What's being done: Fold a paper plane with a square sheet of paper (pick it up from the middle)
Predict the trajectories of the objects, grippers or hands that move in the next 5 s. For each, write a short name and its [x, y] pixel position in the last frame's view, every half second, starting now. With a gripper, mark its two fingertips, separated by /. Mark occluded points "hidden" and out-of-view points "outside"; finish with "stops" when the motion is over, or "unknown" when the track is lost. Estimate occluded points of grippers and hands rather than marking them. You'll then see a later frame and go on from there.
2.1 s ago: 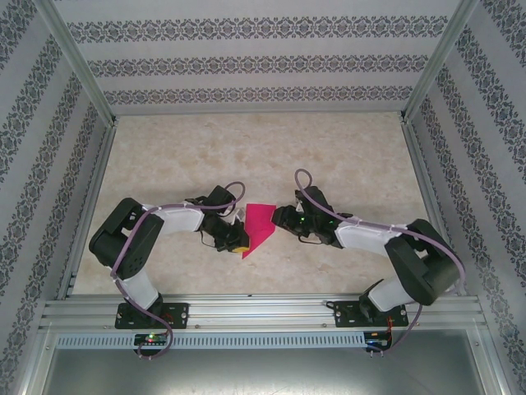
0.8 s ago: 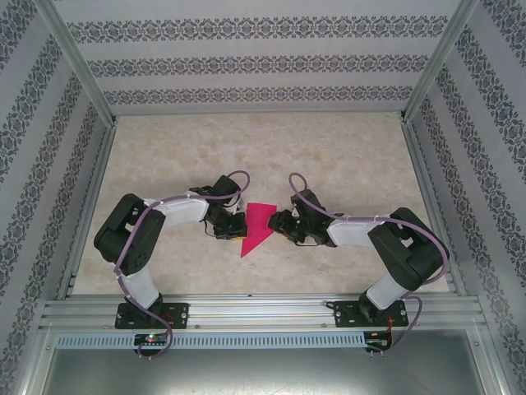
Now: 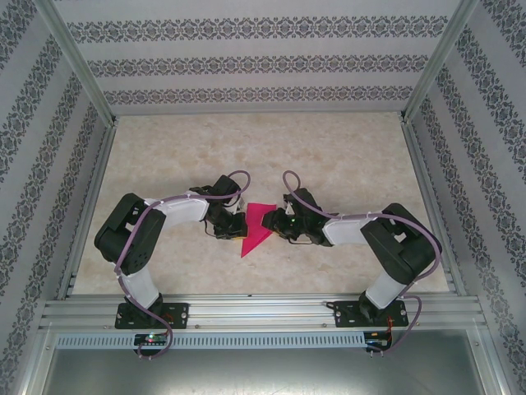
robot's left gripper: [244, 237]/[246, 237] [243, 237]/[246, 236] [239, 226]/[244, 226] [236, 231]/[242, 230] [237, 236]/[241, 235] [238, 237]/[242, 236] [238, 230]/[248, 229] [244, 237]/[255, 241] stops

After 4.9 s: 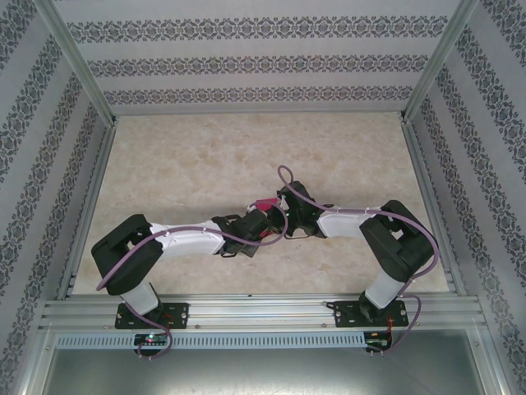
robot's left gripper: [244, 235]/[253, 242] [245, 236]/[250, 239] [249, 234]/[250, 235] [248, 238]/[249, 238] [250, 239]/[251, 239] [253, 238]/[254, 238] [254, 239]/[255, 239] [253, 239]/[255, 238] [250, 239]/[252, 238] stops
robot's right gripper: [259, 223]/[261, 224] [259, 222]/[261, 224] [266, 218]/[274, 223] [276, 209]/[284, 214] [261, 223]/[264, 224] [257, 222]/[259, 223] [259, 218]/[261, 220] [258, 221]/[261, 222] [259, 221]/[262, 222] [258, 221]/[261, 223] [266, 211]/[268, 213]

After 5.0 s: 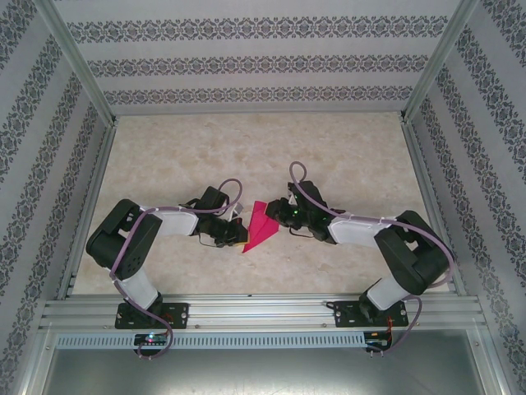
robot's left gripper: [249, 241]/[249, 241] [249, 241]/[249, 241] [249, 241]/[249, 241] [247, 242]/[248, 242] [247, 242]/[247, 242] [245, 243]/[247, 242] [243, 245]/[244, 245] [241, 246]/[243, 246] [239, 248]/[240, 248] stops
robot's right gripper: [266, 211]/[269, 213] [253, 218]/[256, 220] [252, 221]/[255, 223] [253, 216]/[256, 218] [250, 220]/[252, 222] stops

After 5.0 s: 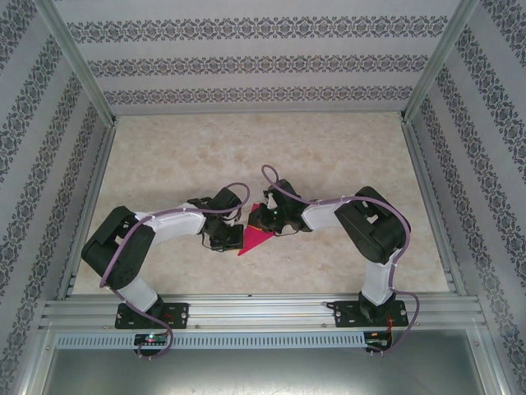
robot's left gripper: [239, 249]/[240, 249] [229, 242]/[232, 242] [245, 247]/[248, 247] [244, 250]/[247, 249] [244, 251]/[246, 251] [243, 249]/[246, 248] [240, 253]/[242, 252] [236, 253]/[237, 253] [245, 244]/[248, 244] [243, 249]/[245, 249] [236, 256]/[237, 255]

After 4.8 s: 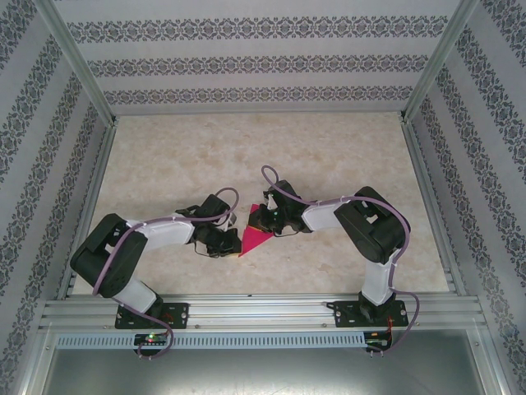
robot's left gripper: [239, 253]/[240, 253] [231, 251]/[233, 251] [248, 239]/[250, 238] stops
robot's right gripper: [250, 224]/[252, 225] [249, 224]/[251, 225] [251, 223]/[253, 224] [256, 221]/[258, 223] [251, 227]/[253, 227] [259, 221]/[260, 222] [276, 207]/[278, 208] [282, 197]/[283, 197] [258, 223]/[258, 223] [272, 213]/[272, 213] [277, 208]/[277, 208]

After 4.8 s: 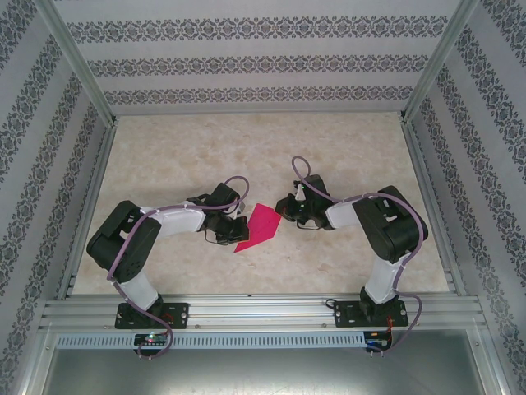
robot's left gripper: [247, 240]/[247, 240] [247, 240]/[247, 240] [247, 240]/[247, 240] [244, 241]/[245, 241] [253, 233]/[255, 232] [248, 239]/[250, 239] [239, 248]/[241, 247] [234, 252]/[235, 251] [233, 249]/[236, 248] [236, 253]/[237, 253] [233, 245]/[235, 245]
robot's right gripper: [276, 209]/[276, 209] [285, 197]/[285, 197] [259, 217]/[259, 217] [259, 223]/[259, 223] stops

